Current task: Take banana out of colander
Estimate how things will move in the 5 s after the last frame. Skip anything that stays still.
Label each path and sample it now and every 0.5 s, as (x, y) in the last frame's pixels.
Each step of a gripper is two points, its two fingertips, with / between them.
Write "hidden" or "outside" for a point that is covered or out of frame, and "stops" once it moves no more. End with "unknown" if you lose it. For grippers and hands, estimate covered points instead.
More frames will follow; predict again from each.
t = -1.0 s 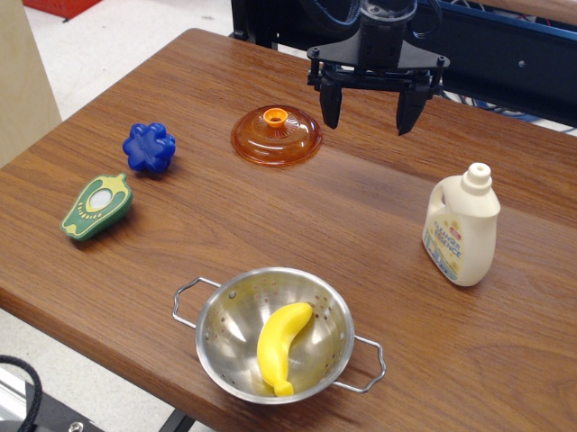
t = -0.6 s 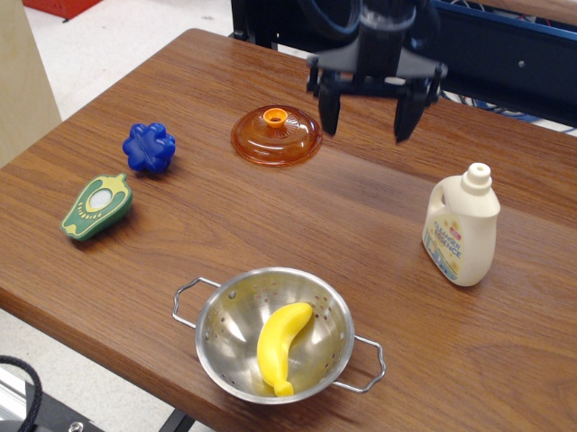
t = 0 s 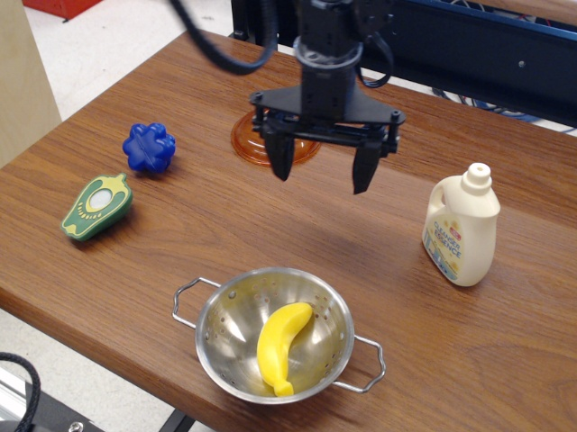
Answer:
yellow toy banana: (278, 345) (278, 345) (278, 345) (278, 345) (279, 345) (280, 346) (297, 306) (340, 206) (342, 158) (291, 183) (256, 186)
black robot gripper: (282, 180)/(359, 193) (247, 222)/(328, 242) (235, 266)/(316, 293) (223, 311)/(304, 344) (234, 329)/(301, 356) (250, 340)/(301, 360) (276, 307)/(318, 319) (317, 207)/(360, 214) (320, 162)/(359, 164) (271, 184)/(307, 189) (237, 186)/(271, 192)

